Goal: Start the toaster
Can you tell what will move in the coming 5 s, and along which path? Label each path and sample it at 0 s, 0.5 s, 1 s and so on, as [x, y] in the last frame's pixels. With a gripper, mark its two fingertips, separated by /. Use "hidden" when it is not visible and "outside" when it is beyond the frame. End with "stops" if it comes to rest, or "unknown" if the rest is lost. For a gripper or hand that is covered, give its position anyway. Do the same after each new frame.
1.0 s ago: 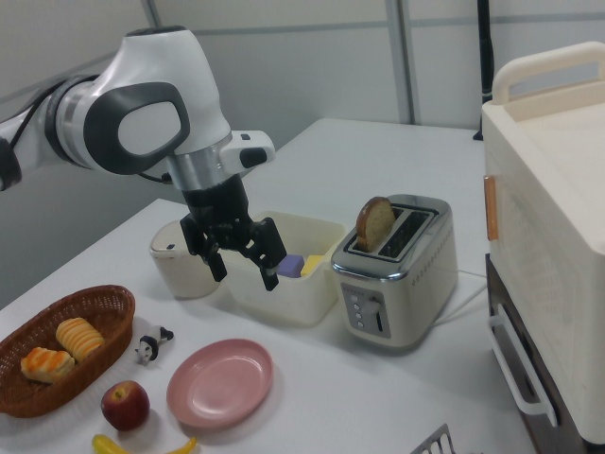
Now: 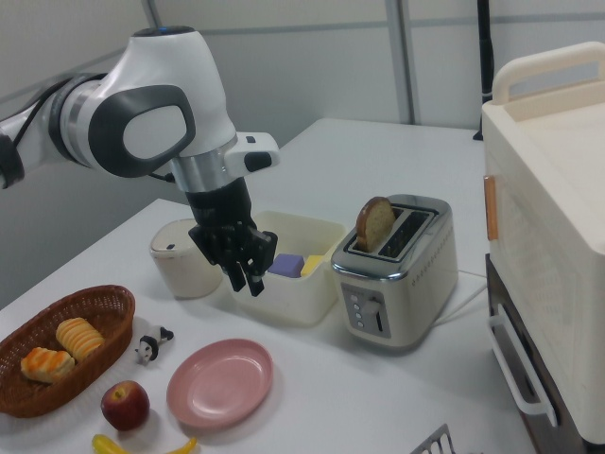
gray toaster lever: [370, 308] [370, 308] [370, 308] [370, 309] [370, 317] [370, 326] [374, 331] [377, 331] [377, 321] [376, 311] [376, 309]
slice of bread: [375, 225] [375, 225] [375, 225] [375, 225] [376, 232] [377, 240] [378, 243] [378, 242] [377, 234] [375, 226] [375, 225]
gripper: [260, 292]/[242, 288] [259, 287]/[258, 287] [310, 288]/[310, 288] [349, 299]/[349, 299] [364, 314]/[363, 314] [368, 322]/[368, 322] [374, 333]/[373, 332] [376, 333]/[375, 333] [387, 326]/[387, 325] [343, 307]/[343, 307] [276, 296]/[276, 296]

